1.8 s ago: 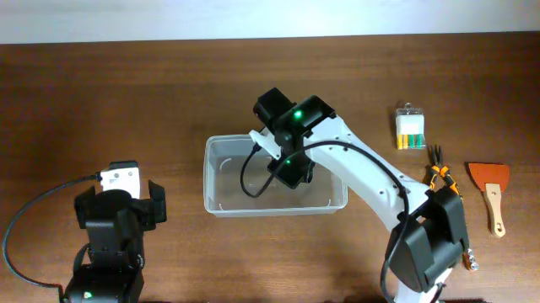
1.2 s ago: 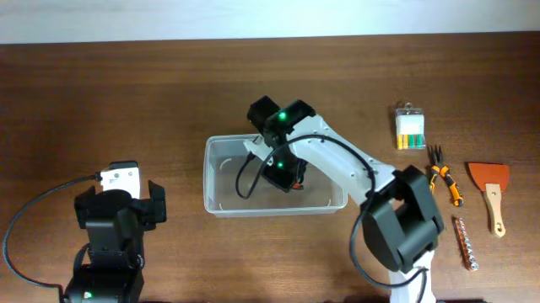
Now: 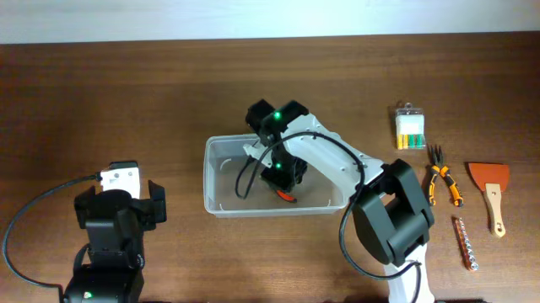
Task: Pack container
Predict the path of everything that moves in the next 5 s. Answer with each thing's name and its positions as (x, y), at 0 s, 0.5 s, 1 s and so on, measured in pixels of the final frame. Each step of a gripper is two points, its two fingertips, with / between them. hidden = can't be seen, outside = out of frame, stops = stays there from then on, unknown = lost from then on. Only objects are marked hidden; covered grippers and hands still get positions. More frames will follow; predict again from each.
right gripper: (275, 189)/(292, 174) (302, 163)/(332, 149) (329, 136)/(372, 124) (356, 109)/(412, 99) (383, 105)/(437, 100) (409, 101)/(462, 101) (395, 112)/(445, 112) (392, 116)/(439, 116) (390, 118)/(437, 118) (391, 120)/(436, 120) (392, 122)/(436, 122)

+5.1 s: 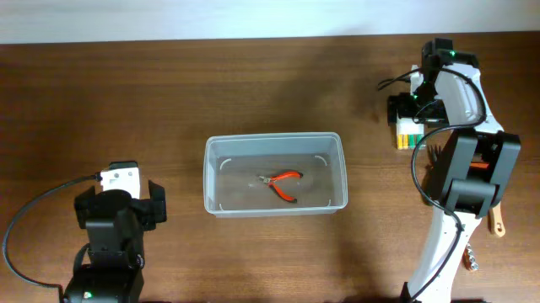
clear pack of coloured screwdrivers: (410, 128) (410, 128) (410, 128) (410, 128) (410, 128) (407, 128) (409, 123) (408, 108) (387, 82) (325, 91) (287, 142)
right gripper: (392, 122)/(435, 122) (391, 125)/(434, 124) (390, 128)/(433, 127) (389, 129)/(432, 128) (390, 129)/(431, 129) (393, 129)/(424, 128) (396, 123)/(424, 121) (394, 107)/(423, 104) (373, 83)/(405, 78) (314, 100)/(344, 85) (278, 151)/(302, 132)

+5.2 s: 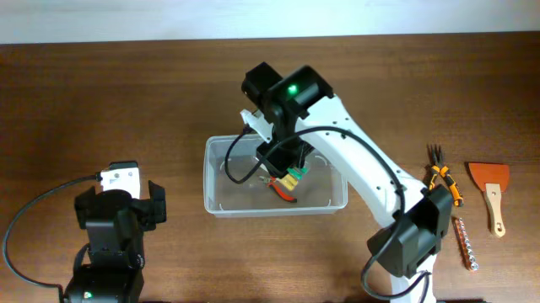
clear pack of coloured screwdrivers: (283, 167) (281, 170) (281, 177) (268, 191) (264, 193) stops
right gripper: (273, 175)/(294, 157) (271, 177)/(292, 159) (272, 184)/(291, 167) (269, 186)/(297, 166) (319, 178)/(359, 170) (382, 169)/(434, 175) (430, 162)/(491, 179) (419, 164)/(477, 181) (411, 165)/(466, 182) (413, 162)/(463, 178) (405, 168)/(458, 178)

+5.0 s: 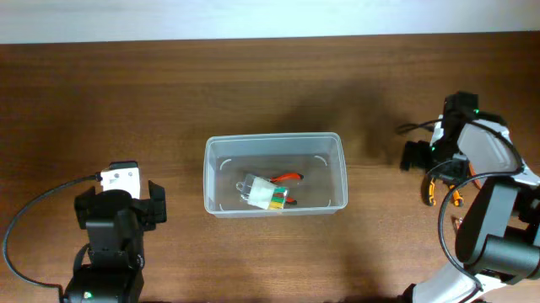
orange and black long-nose pliers: (441, 178) (441, 178) (441, 178) (440, 177) (438, 176) (437, 175) (437, 175) (439, 174) (441, 178) (437, 145) (380, 133)
right gripper: (405, 168)/(458, 178) (402, 174)/(455, 181) (400, 176)/(453, 182) (403, 176)/(451, 182) (408, 176)/(449, 182) (410, 175)/(447, 182) (413, 174)/(445, 181) (416, 174)/(444, 180) (417, 177)/(445, 183) (416, 149)/(445, 150) (366, 143)/(391, 133)

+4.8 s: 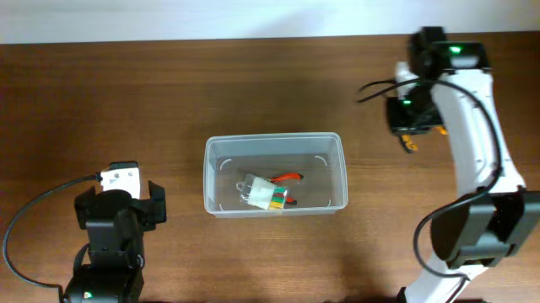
clear pack of coloured screwdrivers: (263, 193) (263, 193) (263, 193) (263, 193) (257, 194) (250, 196) (246, 197) stops
orange and black long-nose pliers: (417, 122) (325, 149) (313, 167) (302, 185) (298, 190) (295, 192) stops
right gripper: (399, 130)/(429, 125) (316, 162)/(336, 146) (306, 178)/(322, 161) (296, 194)/(308, 177) (314, 182)/(336, 164) (339, 163)/(375, 143) (378, 156)/(440, 144) (422, 185)/(501, 182) (431, 201)/(513, 199) (435, 210)/(518, 210) (440, 198)/(509, 196)

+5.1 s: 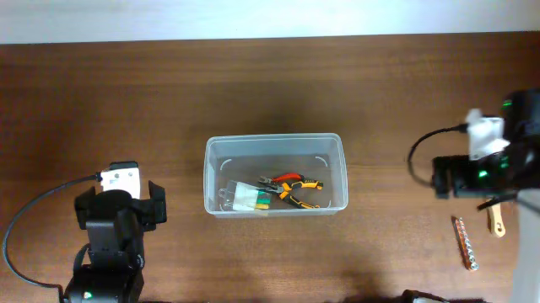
orange scraper with wooden handle: (491, 194) (491, 194) (491, 194) (491, 194) (491, 194) (491, 194) (491, 194) (491, 194) (492, 194) (493, 178) (494, 161)
right gripper: (441, 194)/(506, 192) (451, 180)/(511, 189) (446, 197)/(503, 204) (484, 200)/(533, 208) (477, 206)/(523, 210) (474, 209)/(519, 210) (472, 211)/(516, 211) (471, 211)/(515, 211) (486, 210)/(504, 210) (490, 194)/(506, 192) (493, 177)/(509, 175)

